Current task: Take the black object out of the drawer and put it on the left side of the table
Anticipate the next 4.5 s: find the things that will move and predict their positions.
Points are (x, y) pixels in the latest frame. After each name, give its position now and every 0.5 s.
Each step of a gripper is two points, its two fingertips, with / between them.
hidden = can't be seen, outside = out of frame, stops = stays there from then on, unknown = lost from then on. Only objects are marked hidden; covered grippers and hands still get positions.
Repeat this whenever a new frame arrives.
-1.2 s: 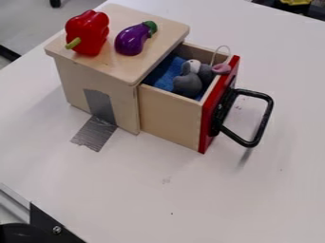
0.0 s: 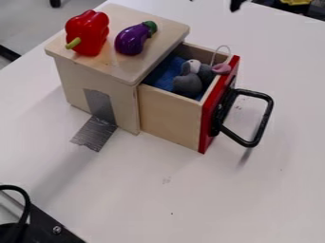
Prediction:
gray plush mouse: (197, 78) (197, 78) (197, 78) (195, 77) (194, 77) (206, 40) (154, 32) (94, 47) (69, 100) (45, 153)
black robot gripper: (191, 1)/(233, 10) (207, 33)/(247, 45) (205, 49)/(241, 62) (215, 55)/(233, 61) (213, 52)/(221, 55) outside outside outside outside (30, 114)/(35, 116)

